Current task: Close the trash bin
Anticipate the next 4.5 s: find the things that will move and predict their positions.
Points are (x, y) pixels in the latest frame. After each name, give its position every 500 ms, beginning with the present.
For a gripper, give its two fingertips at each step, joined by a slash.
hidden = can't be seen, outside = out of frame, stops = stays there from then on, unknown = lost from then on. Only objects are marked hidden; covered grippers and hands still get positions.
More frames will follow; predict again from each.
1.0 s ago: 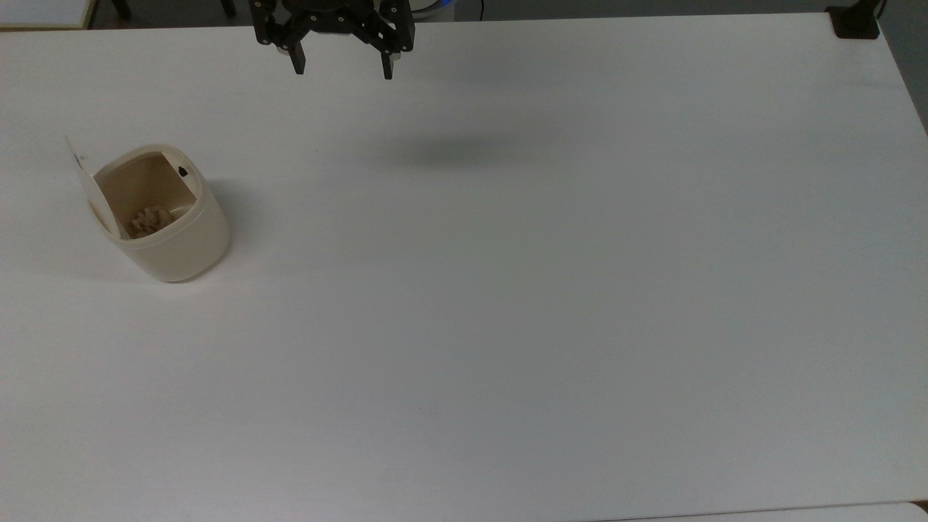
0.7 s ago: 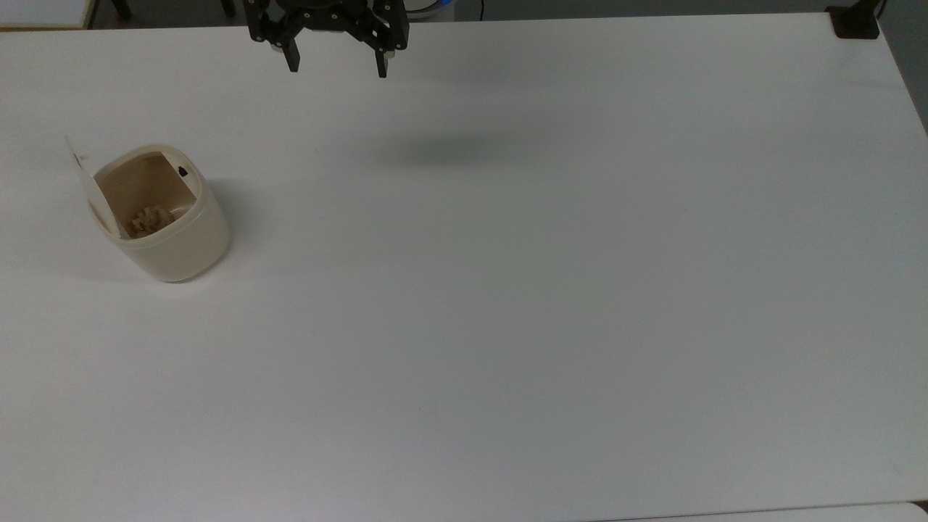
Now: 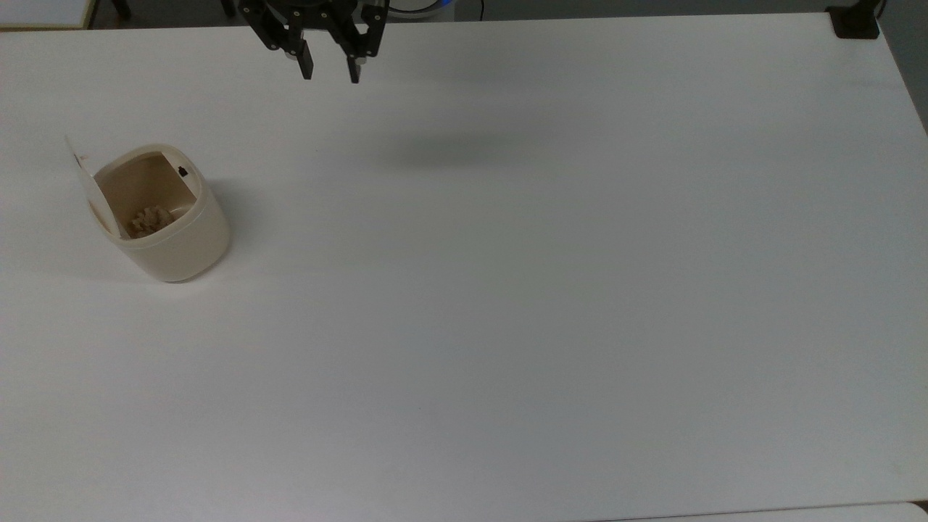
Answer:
cream trash bin lid: (93, 188) (93, 188) (93, 188) (93, 188) (93, 188) (104, 189) (137, 192) (146, 194) stops
gripper: (309, 75)/(354, 79) (221, 100)/(225, 102) (97, 134)/(100, 136) (26, 147)/(28, 149) (30, 163)/(32, 166) (85, 166)/(87, 169) (151, 184)/(154, 187) (164, 193)/(168, 196) (146, 147)/(167, 162) (255, 44)/(332, 61)

